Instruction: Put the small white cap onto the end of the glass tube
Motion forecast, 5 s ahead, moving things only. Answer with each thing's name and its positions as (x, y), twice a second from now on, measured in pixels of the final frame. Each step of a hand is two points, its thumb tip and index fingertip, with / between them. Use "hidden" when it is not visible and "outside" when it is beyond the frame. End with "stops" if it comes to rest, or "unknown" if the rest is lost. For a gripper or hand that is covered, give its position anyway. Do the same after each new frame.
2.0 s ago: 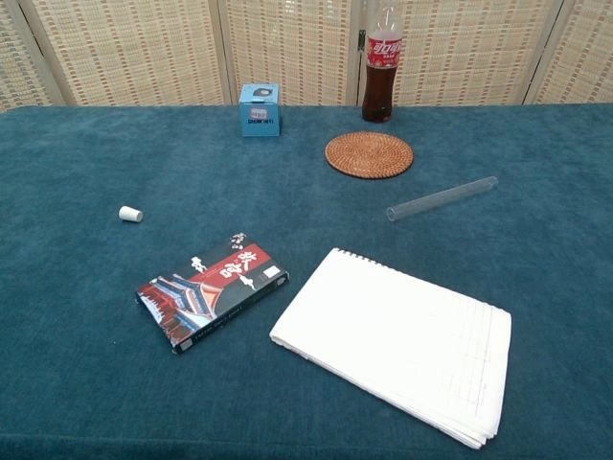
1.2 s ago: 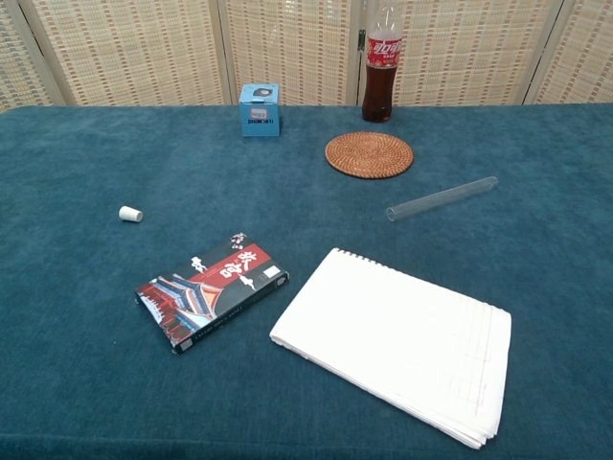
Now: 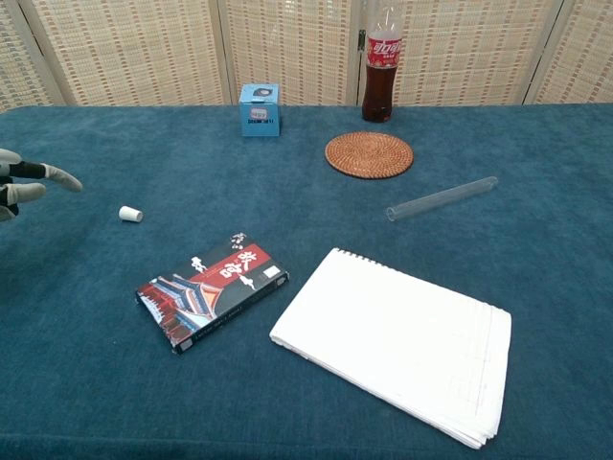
left robot hand: (44, 190)/(81, 188) (85, 200)/(115, 200) (93, 206)/(118, 207) (104, 206)/(130, 206) (112, 193)/(139, 191) (100, 175)/(129, 157) (104, 188)/(131, 159) (126, 205)/(143, 185) (133, 212)/(148, 199) (135, 215)/(147, 204) (135, 214)/(146, 205)

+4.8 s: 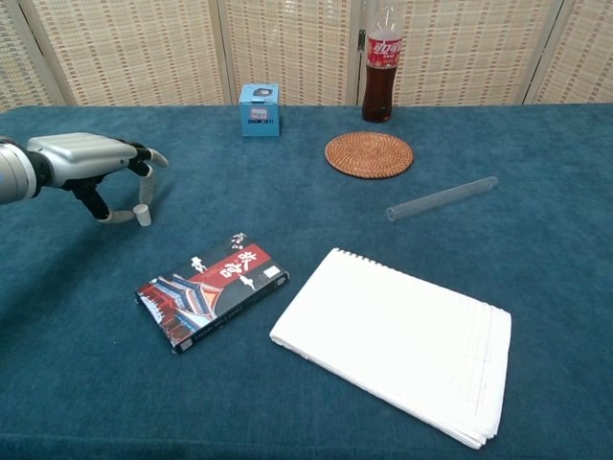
small white cap: (143, 215) (143, 214) (143, 213) (140, 202) (117, 168) (105, 165) (97, 167) (96, 174) (95, 179) (94, 183) (92, 183)
left robot hand: (134, 215)/(145, 205) (137, 214)/(147, 206) (139, 213)/(150, 205) (137, 203)/(145, 195) (112, 168)/(120, 159) (99, 165)/(108, 156) (91, 167)/(101, 157) (91, 174)/(100, 164) (90, 180)/(99, 170) (89, 184)/(98, 174) (87, 184)/(96, 174)
right robot hand: outside outside outside outside (611, 120)/(587, 85) (525, 155)/(502, 133) (464, 184)/(445, 170) (449, 198)/(436, 187) (444, 203)/(435, 193) (442, 204)/(436, 195) (437, 202)/(432, 191)

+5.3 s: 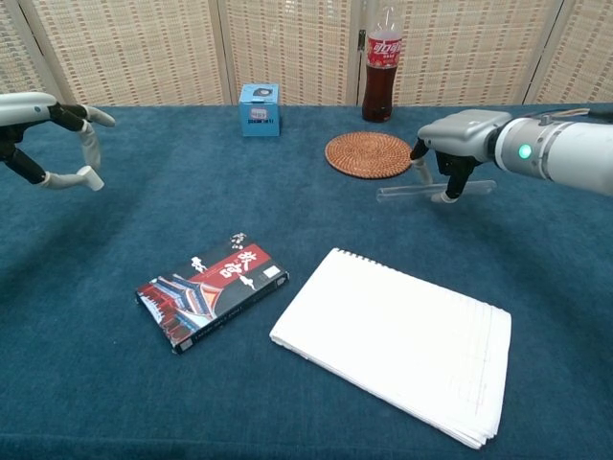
small white cap: (91, 178) (85, 102) (120, 35) (165, 18) (188, 25) (198, 34) (202, 39) (205, 42) (204, 48) (206, 54) (216, 62)
clear glass test tube: (437, 191) (387, 139) (308, 123) (270, 124) (262, 125) (256, 125) (254, 122) (253, 123) (253, 125) (249, 128) (265, 128)
left robot hand: (85, 179)/(94, 170) (78, 101)/(85, 91) (110, 35)/(120, 22) (155, 17)/(167, 2) (178, 24)/(191, 9) (189, 34)/(202, 19) (191, 39)/(205, 24) (194, 43)/(207, 28) (194, 48)/(208, 32) (199, 54)/(213, 39) (187, 64)/(211, 28)
right robot hand: (432, 197)/(428, 185) (386, 147)/(386, 131) (306, 131)/(309, 118) (269, 133)/(273, 119) (260, 133)/(264, 120) (253, 133)/(258, 120) (253, 131)/(258, 119) (252, 133)/(257, 120) (251, 134)/(255, 121) (245, 135)/(250, 122) (259, 133)/(264, 120)

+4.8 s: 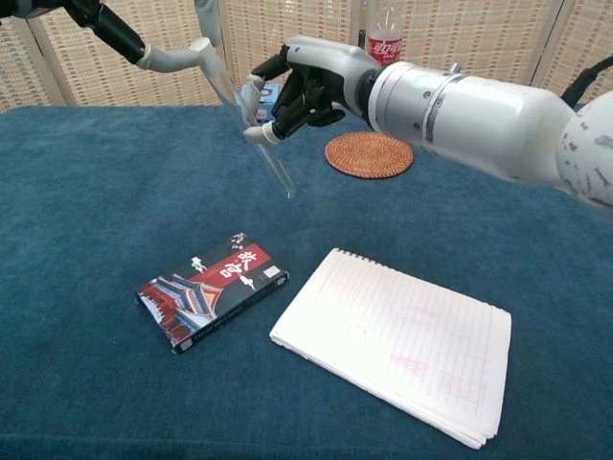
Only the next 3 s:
small white cap: (207, 57) (229, 70) (319, 150) (322, 186) (324, 211) stops
clear glass test tube: (250, 129) (287, 126) (391, 172) (392, 195) (393, 209) stops
left robot hand: (200, 57)/(214, 44) (167, 73)/(206, 3) (97, 109)/(134, 42) (81, 131)/(117, 64) (62, 149)/(96, 85) outside outside
right robot hand: (244, 134)/(250, 122) (282, 131)/(285, 118) (378, 174)/(378, 161) (384, 197)/(377, 178) (391, 208)/(370, 159) (494, 129)/(480, 101) outside

